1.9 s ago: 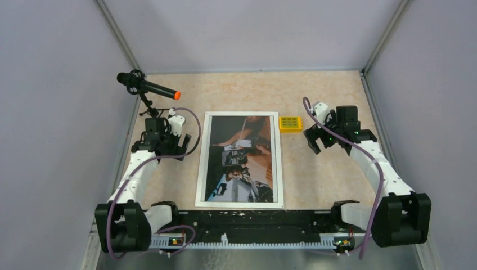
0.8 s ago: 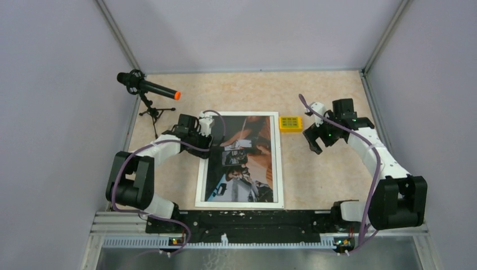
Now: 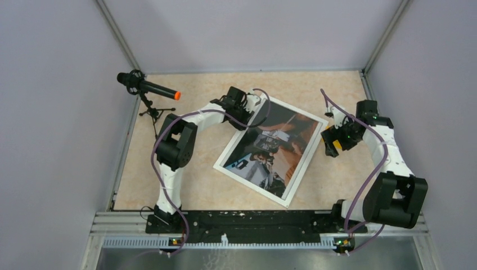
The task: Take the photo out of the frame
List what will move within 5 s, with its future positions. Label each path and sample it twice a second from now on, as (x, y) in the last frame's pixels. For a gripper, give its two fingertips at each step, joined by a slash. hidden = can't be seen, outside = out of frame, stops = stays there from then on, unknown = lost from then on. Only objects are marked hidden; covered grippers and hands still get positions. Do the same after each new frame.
white picture frame: (274, 146) (275, 142) (275, 142) (273, 141) (257, 139) (244, 137) stops
robot's left gripper: (241, 126)/(245, 128) (255, 123)/(263, 135) (301, 144)/(306, 162) (302, 156)/(306, 166) (271, 165)/(272, 172) (242, 162)/(242, 174) (251, 155)/(253, 168) (253, 165)/(254, 179) (251, 169)/(252, 170) (250, 168)/(250, 170) (255, 168)/(255, 170)
robot's right gripper: (327, 153)/(343, 142) (329, 135)/(346, 128) (345, 125)/(363, 126) (347, 128)/(364, 129) (342, 138)/(359, 139) (329, 137)/(345, 137) (325, 136)/(339, 139) (322, 137)/(336, 140) (316, 138)/(329, 143) (307, 144)/(316, 151) (294, 146)/(298, 155)

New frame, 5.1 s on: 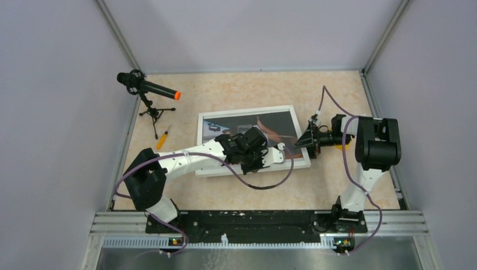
white picture frame: (249, 139) (254, 137) (261, 125) (272, 107) (297, 60) (278, 58) (261, 88) (254, 115) (254, 127) stops
robot's left gripper: (256, 168)/(256, 171) (259, 168)/(259, 171) (261, 138)/(266, 160) (253, 104)/(263, 124) (238, 87)/(254, 104) (198, 53)/(222, 63) (175, 31)/(203, 40) (188, 59)/(212, 70) (196, 74)/(218, 84) (210, 88)/(228, 101) (224, 125)/(240, 136)
robot's right gripper: (292, 147)/(294, 156) (290, 150)/(291, 152) (294, 142)/(295, 143) (306, 114)/(308, 116) (323, 78)/(326, 77) (303, 75)/(306, 72) (288, 107)/(289, 103) (280, 135)/(281, 131) (277, 164)/(276, 143) (269, 176)/(267, 153) (288, 140)/(301, 128)

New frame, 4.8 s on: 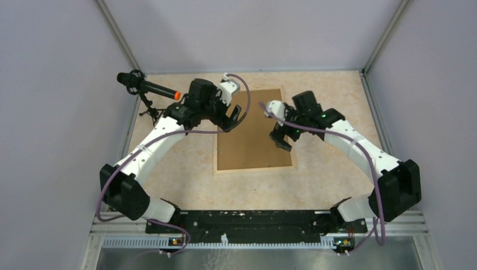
white picture frame: (253, 130) (253, 130) (253, 130) (258, 137) (261, 143) (263, 147) stops
orange-handled screwdriver: hidden hidden hidden hidden hidden hidden hidden hidden (180, 145) (210, 149) (213, 153)
robot's left gripper: (222, 110)/(237, 123) (223, 128)/(238, 138) (215, 116)/(230, 131) (211, 130)/(222, 147) (188, 150)/(196, 166) (157, 146)/(166, 154) (154, 143)/(162, 147) (162, 147)/(167, 149) (170, 152)/(170, 152) (195, 151)/(195, 151) (205, 142)/(207, 156)
robot's right gripper: (276, 145)/(284, 126) (287, 142)/(302, 134) (285, 131)/(296, 129) (290, 132)/(292, 132) (298, 148)/(301, 148) (294, 148)/(306, 147) (291, 140)/(306, 138) (292, 135)/(306, 132) (287, 132)/(301, 128) (280, 131)/(290, 126) (273, 136)/(282, 130)

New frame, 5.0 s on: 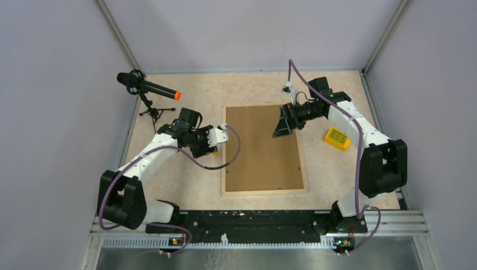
orange-handled screwdriver: (213, 153) (209, 159) (208, 158) (235, 119) (254, 96) (259, 80) (259, 94) (259, 112) (255, 120) (252, 123) (250, 123)
robot's left gripper: (206, 142)/(208, 154) (208, 152)/(205, 163) (208, 162)/(208, 162) (231, 120)/(231, 120) (260, 93)/(260, 93) (263, 75)/(263, 75) (246, 67)/(254, 75) (242, 99)/(249, 108) (249, 119)/(252, 121) (254, 124)/(256, 125) (256, 130)/(257, 131)
robot's right gripper: (273, 136)/(282, 130) (279, 135)/(289, 130) (282, 121)/(292, 117) (282, 108)/(292, 103) (260, 113)/(269, 100) (252, 100)/(261, 93) (258, 102)/(258, 102) (268, 126)/(268, 126) (264, 133)/(264, 133) (262, 136)/(262, 136) (263, 139)/(263, 138)

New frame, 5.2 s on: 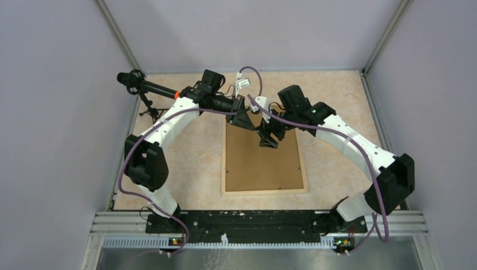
orange-handled screwdriver: (250, 123) (230, 127) hidden hidden hidden hidden hidden hidden hidden hidden hidden
robot's left gripper: (253, 127)/(254, 128) (230, 134)/(231, 135) (223, 166)/(223, 168) (226, 171)/(226, 174) (223, 169)/(223, 171) (225, 164)/(225, 167) (225, 165)/(225, 167) (224, 167)/(224, 169) (226, 165)/(226, 168) (229, 166)/(229, 169) (230, 138)/(231, 140)
robot's right gripper: (260, 144)/(265, 130) (289, 139)/(300, 129) (292, 152)/(304, 145) (293, 157)/(305, 151) stops

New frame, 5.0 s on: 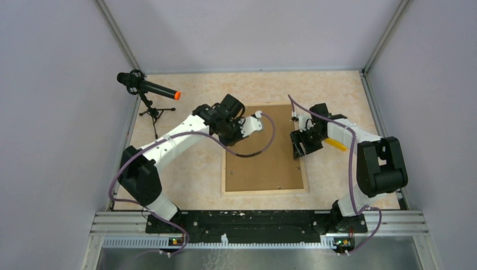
robot's left gripper: (231, 142)/(232, 145) (224, 117)/(225, 119) (227, 115)/(228, 117) (226, 116)/(227, 118) (226, 119)/(227, 121) (227, 120)/(228, 122) (228, 122)/(228, 124) (228, 123)/(229, 125) (229, 126)/(230, 128) stops
robot's right gripper: (295, 157)/(305, 153) (295, 142)/(306, 139) stops

